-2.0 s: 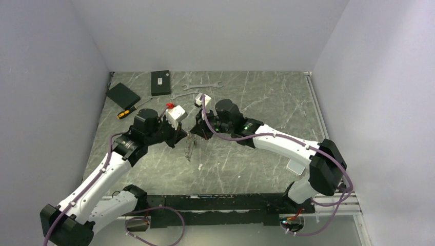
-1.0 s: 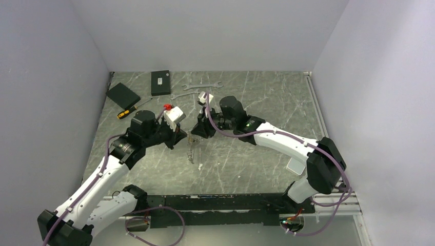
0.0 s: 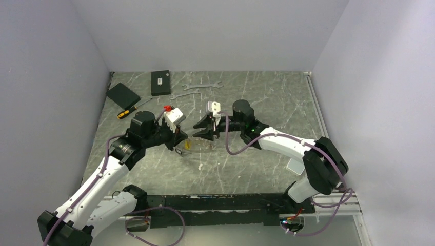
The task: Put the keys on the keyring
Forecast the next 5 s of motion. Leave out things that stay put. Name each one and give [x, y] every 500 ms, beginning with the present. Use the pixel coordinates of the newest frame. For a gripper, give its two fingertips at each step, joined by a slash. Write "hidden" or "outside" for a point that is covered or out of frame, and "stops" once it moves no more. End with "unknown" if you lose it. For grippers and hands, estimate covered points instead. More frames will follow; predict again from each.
large metal keyring: [199, 145] [198, 146] [196, 149] [195, 147] [196, 147] [197, 146] [203, 138] [206, 132] [212, 126] [212, 130] [210, 135]
key with yellow tag: [188, 144] [186, 144] [184, 144] [184, 144] [187, 144] [190, 143] hidden [200, 128] [205, 120] [204, 122] [205, 129]
key with black tag: [179, 150] [179, 151] [177, 149] [178, 151] [177, 151] [177, 152] hidden hidden hidden hidden [197, 133]
robot's left gripper: [187, 136]/[187, 136] [188, 136]/[188, 136] [188, 136]/[188, 136] [188, 136]/[188, 136] [188, 136]/[188, 136] [186, 133]/[191, 139] [186, 132]/[195, 139] [192, 133]/[200, 137] [205, 129]/[212, 133] [202, 123]/[211, 128] [201, 132]/[208, 138]
robot's right gripper: [193, 135]/[193, 128] [191, 139]/[191, 132] [191, 141]/[190, 136] [190, 140]/[189, 136] [189, 138]/[189, 138] [190, 137]/[190, 137] [195, 123]/[195, 123] [203, 122]/[203, 122] [207, 113]/[207, 113] [208, 119]/[208, 119] [207, 124]/[207, 124]

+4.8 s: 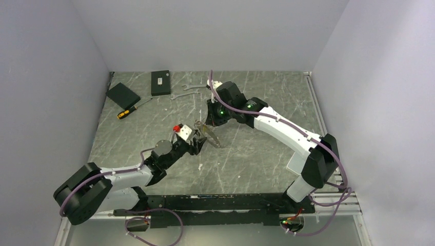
large metal keyring: [209, 135] [211, 137] [211, 135] [215, 135] [218, 137] [219, 138] [217, 138] [216, 140] [213, 142] [211, 147] [209, 148]
key with yellow tag: [205, 128] [204, 130] [207, 131] [208, 131] [211, 132] [214, 133] [215, 134] [217, 137] hidden hidden hidden
robot's left gripper: [198, 131]/[207, 137] [202, 132]/[208, 138] [204, 139]/[207, 142] [214, 139]/[216, 143] [216, 142]/[218, 146] [213, 134]/[219, 139] [214, 132]/[219, 136] [216, 132]/[217, 133] [213, 135]/[213, 135] [208, 140]/[208, 140] [207, 143]/[208, 143]
robot's right gripper: [207, 122]/[207, 122] [208, 124]/[208, 124] [209, 124]/[209, 124] [213, 126]/[213, 126] [215, 129]/[215, 129] [217, 128]/[217, 128] [216, 132]/[216, 132] [216, 132]/[216, 132] [215, 135]/[215, 135] [212, 142]/[212, 142] [212, 145]/[212, 145]

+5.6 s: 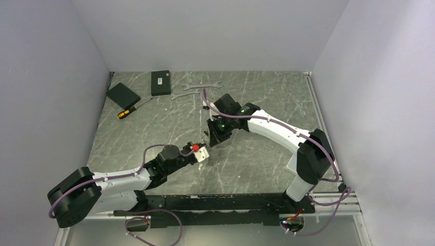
key with black tag: [206, 134] [203, 136] [198, 137] [198, 137] [198, 137] [197, 137] [198, 136] [200, 136] [202, 135] [200, 135] hidden
robot's right gripper: [211, 145]/[211, 145] [206, 145]/[212, 142] [205, 145]/[211, 142] [206, 144]/[209, 142] [206, 144]/[207, 143] [206, 144]/[207, 144] [206, 144]/[206, 144] [208, 147]/[208, 147] [206, 147]/[210, 144] [205, 141]/[208, 141] [204, 140]/[204, 139]

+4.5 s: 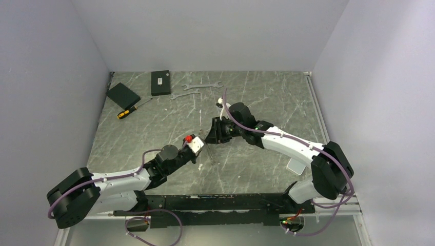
robot's left gripper: [207, 143]/[207, 143] [206, 142]/[207, 142] [206, 143]/[206, 143] [205, 146]/[205, 146] [205, 150]/[205, 150] [206, 148]/[206, 148] [207, 146]/[207, 146] [206, 146]/[206, 146] [206, 151]/[206, 151] [206, 150]/[206, 150] [209, 143]/[209, 143]
robot's right gripper: [205, 141]/[208, 140] [204, 140]/[204, 139] [204, 140]/[205, 140] [204, 143]/[204, 143] [204, 148]/[205, 147] [203, 147]/[207, 145] [203, 143]/[205, 142] [204, 143]/[204, 143] [205, 149]/[205, 149] [205, 149]/[211, 145] [206, 142]/[211, 141]

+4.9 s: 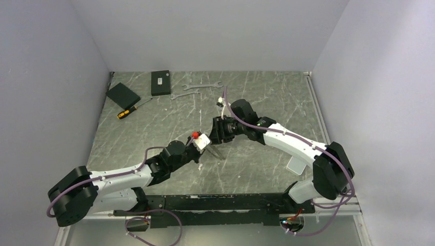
large metal keyring: [213, 150] [212, 151] [209, 152] stops

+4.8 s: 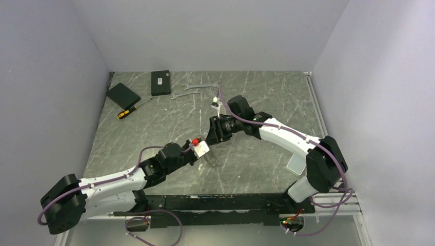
large metal keyring: [209, 155] [209, 153] [209, 152] [208, 153] [207, 154] [206, 156] [205, 158] [206, 144] [210, 143] stops
robot's right gripper: [204, 144]/[209, 143] [206, 143]/[207, 143] [206, 143]/[207, 142] [204, 142]/[207, 141] [207, 143]/[207, 143] [208, 142]/[208, 142] [208, 143]/[211, 142] [208, 139]/[212, 136] [207, 145]/[213, 141] [215, 145]/[221, 141] [214, 145]/[215, 144]

